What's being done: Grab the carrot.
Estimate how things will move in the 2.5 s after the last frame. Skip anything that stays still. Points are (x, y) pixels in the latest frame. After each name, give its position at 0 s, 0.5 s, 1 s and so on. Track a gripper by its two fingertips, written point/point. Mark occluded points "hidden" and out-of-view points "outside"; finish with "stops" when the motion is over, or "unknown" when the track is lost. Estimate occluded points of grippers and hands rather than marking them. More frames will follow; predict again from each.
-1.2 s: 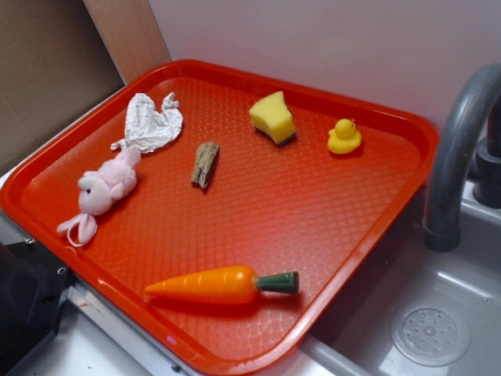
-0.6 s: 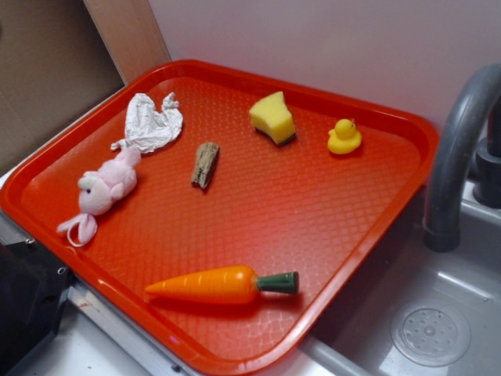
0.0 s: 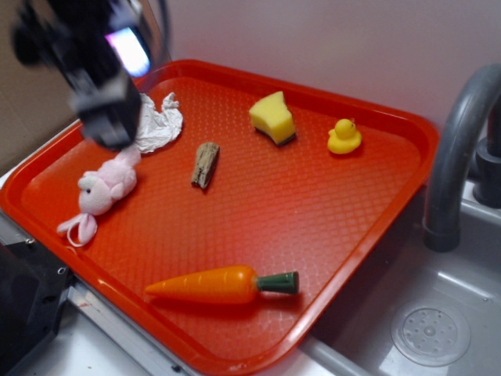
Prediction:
orange toy carrot: (223, 285) (223, 285) (223, 285) (218, 282) (213, 279) (208, 276)
robot's right gripper: (147, 74)/(134, 130) (197, 178)/(176, 244) (208, 212)/(194, 286) (208, 238)/(195, 310) (230, 259)/(217, 328) (228, 275)/(219, 322)

